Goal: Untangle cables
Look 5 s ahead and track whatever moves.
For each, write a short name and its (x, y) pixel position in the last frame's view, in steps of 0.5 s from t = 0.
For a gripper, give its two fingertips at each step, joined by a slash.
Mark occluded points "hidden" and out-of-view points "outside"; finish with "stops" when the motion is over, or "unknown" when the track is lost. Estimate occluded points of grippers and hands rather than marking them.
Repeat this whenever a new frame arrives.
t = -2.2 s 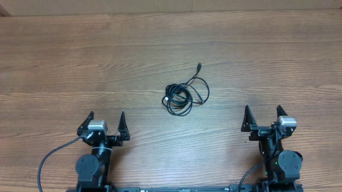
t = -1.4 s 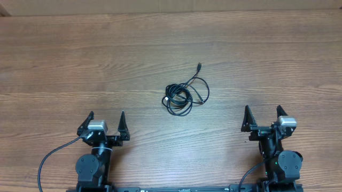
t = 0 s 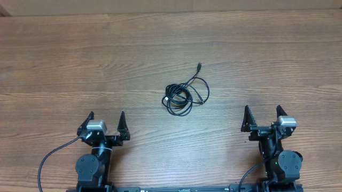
tangled black cables: (183, 96) (183, 96) (183, 96) (183, 96) (183, 96) (183, 96) (183, 96) (183, 96) (183, 96) (186, 95) (197, 90)
robot's left gripper: (95, 113)/(122, 112) (95, 117)/(122, 116) (95, 116)/(122, 113) (98, 114)/(126, 110) (108, 109)/(134, 105) (121, 82)/(146, 80) (151, 86)/(171, 87) (159, 94)/(171, 92) (169, 96)/(169, 96) (181, 85)/(181, 85) (194, 83)/(194, 83)
robot's right gripper: (248, 107)/(276, 107) (247, 110)/(274, 110) (249, 106)/(276, 109) (242, 109)/(269, 113) (237, 103)/(262, 108) (239, 102)/(265, 108) (239, 102)/(265, 108) (239, 102)/(265, 108) (239, 102)/(265, 108) (229, 94)/(251, 97) (209, 97)/(230, 99)

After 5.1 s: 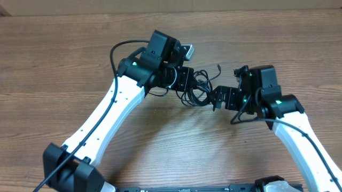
tangled black cables: (199, 90) (195, 93) (201, 95) (210, 96) (220, 98) (229, 107) (229, 107) (228, 108) (228, 110) (224, 106) (212, 88)
robot's left gripper: (195, 83)/(195, 83) (195, 85)/(196, 85) (186, 79)/(186, 79) (203, 79)/(203, 79) (171, 84)/(171, 84) (144, 76)/(146, 76) (173, 87)/(189, 89) (205, 103)/(219, 105) (213, 111)/(222, 111) (211, 106)/(211, 106) (220, 75)/(220, 75)
robot's right gripper: (209, 96)/(231, 99) (217, 94)/(239, 103) (198, 96)/(215, 101) (200, 95)/(218, 100) (234, 104)/(257, 117) (230, 99)/(253, 111) (245, 96)/(269, 110) (251, 100)/(275, 116) (250, 102)/(274, 117) (248, 101)/(273, 116) (225, 94)/(249, 103)

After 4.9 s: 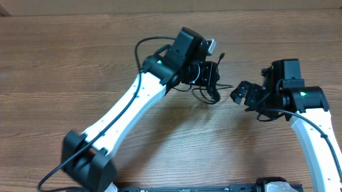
tangled black cables: (211, 87) (214, 89) (216, 90) (227, 101) (237, 112) (237, 111) (237, 111) (234, 111) (225, 111) (215, 102) (213, 104)
robot's left gripper: (218, 77)/(218, 77) (222, 76)/(222, 76) (202, 73)/(202, 73) (141, 60)/(141, 60) (148, 73)/(164, 71) (191, 96)/(204, 96) (211, 119)/(220, 118) (220, 121)/(220, 121) (207, 109)/(207, 109) (211, 90)/(211, 90) (212, 89)/(212, 89)
robot's right gripper: (232, 95)/(255, 106) (217, 91)/(240, 98) (226, 94)/(249, 105) (238, 101)/(239, 102) (226, 103)/(237, 107) (252, 102)/(269, 112) (253, 103)/(272, 114) (252, 104)/(272, 116) (243, 104)/(262, 113) (214, 98)/(231, 101) (217, 94)/(230, 98)

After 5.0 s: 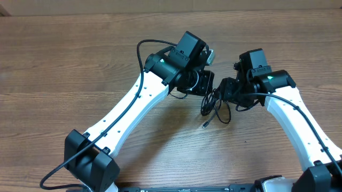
tangled black cables: (213, 105) (207, 109) (198, 104) (176, 97) (162, 93) (172, 92) (171, 94) (169, 96) (162, 98) (162, 101) (162, 102)
robot's left gripper: (211, 90)/(211, 90) (201, 91)/(201, 91) (169, 91)/(169, 91) (124, 74)/(124, 74) (161, 73)/(162, 73) (188, 56)/(188, 56) (184, 55)/(184, 55) (161, 59)/(162, 59) (137, 66)/(154, 66) (152, 89)/(167, 89) (155, 94)/(170, 94)
robot's right gripper: (216, 94)/(230, 98) (217, 100)/(219, 101) (236, 113)/(236, 113) (259, 112)/(259, 112) (203, 101)/(215, 102) (191, 96)/(203, 95) (210, 95)/(210, 95) (200, 97)/(211, 99) (194, 100)/(209, 102) (192, 96)/(206, 97) (202, 104)/(218, 105)

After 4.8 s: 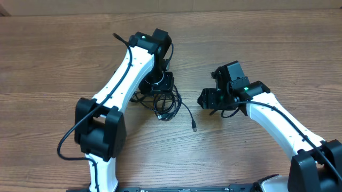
tangled black cables: (162, 102) (162, 102) (162, 102) (167, 103) (173, 102) (179, 100) (182, 100) (176, 98) (173, 98) stops
robot's left gripper: (154, 97)/(169, 97) (154, 89)/(168, 90) (158, 92)/(170, 94) (168, 97)/(168, 97) (186, 88)/(186, 88) (188, 88)/(189, 88) (190, 82)/(190, 82) (173, 79)/(173, 79) stops
robot's right gripper: (200, 101)/(214, 102) (203, 105)/(219, 106) (204, 106)/(220, 107) (203, 105)/(220, 106) (201, 97)/(214, 98) (203, 99)/(210, 101) (207, 112)/(207, 112) (197, 107)/(207, 110) (184, 114)/(194, 116) (186, 114)/(195, 114) (189, 113)/(193, 114)

